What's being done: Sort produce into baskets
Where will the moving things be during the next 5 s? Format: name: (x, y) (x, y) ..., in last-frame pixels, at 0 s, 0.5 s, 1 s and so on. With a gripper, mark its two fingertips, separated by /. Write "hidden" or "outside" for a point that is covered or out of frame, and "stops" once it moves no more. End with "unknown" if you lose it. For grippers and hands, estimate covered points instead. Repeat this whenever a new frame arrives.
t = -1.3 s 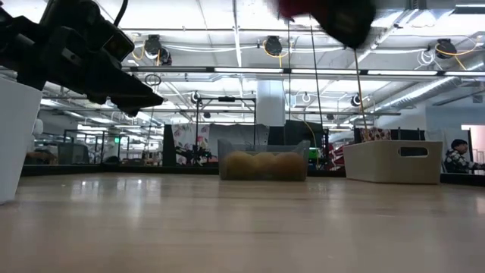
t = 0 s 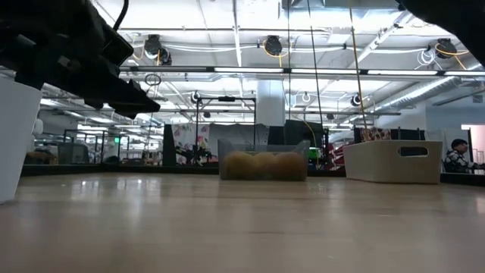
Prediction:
robot's left gripper: (156, 107)/(143, 99) (160, 77)/(150, 66) (143, 57)/(135, 46) (141, 35)/(134, 22) (140, 44)/(134, 31) (139, 57)/(133, 45) (138, 70)/(132, 59) (137, 83)/(131, 72) stops
robot's right gripper: outside outside (302, 11)/(302, 12) (351, 58)/(351, 58) (370, 87)/(370, 87) (377, 80)/(377, 80) (387, 69)/(387, 69) stops

